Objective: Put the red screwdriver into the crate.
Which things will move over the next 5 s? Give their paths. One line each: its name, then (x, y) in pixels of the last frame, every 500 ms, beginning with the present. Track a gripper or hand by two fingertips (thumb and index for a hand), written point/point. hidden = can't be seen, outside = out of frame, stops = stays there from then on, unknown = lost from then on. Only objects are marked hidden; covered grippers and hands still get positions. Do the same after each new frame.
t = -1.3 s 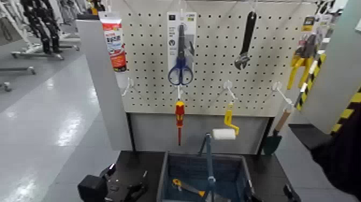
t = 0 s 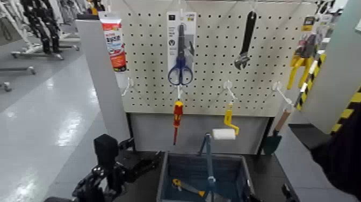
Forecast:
red screwdriver: (178, 120) (178, 120) (179, 120) (179, 120) (179, 120) (180, 120) (182, 122) (182, 123) (182, 132) (182, 141) (183, 150)
robot's left gripper: (134, 142)/(160, 154) (146, 130)/(170, 144) (157, 118)/(178, 134) (162, 111)/(182, 128) (168, 107)/(187, 123) (180, 110)/(190, 118) (183, 112)/(188, 115) (183, 110)/(187, 114) (182, 111)/(187, 115) (178, 122)/(183, 125) (183, 138)/(188, 140)

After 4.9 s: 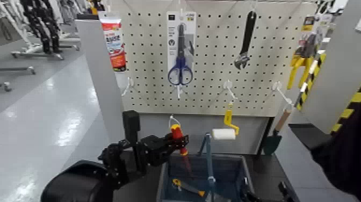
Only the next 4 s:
red screwdriver: (182, 148) (190, 160) (194, 173) (189, 187) (184, 191) (184, 194) stops
human hand: outside outside outside outside outside outside outside (263, 159)/(249, 154) (210, 157)/(201, 154)
robot's left gripper: (181, 135)/(186, 137) (191, 148)/(195, 150) (196, 158)/(201, 160) (185, 157)/(200, 162) (176, 146)/(193, 153) (162, 135)/(182, 143) (135, 145)/(157, 152) (122, 157)/(147, 163) (122, 161)/(147, 166)

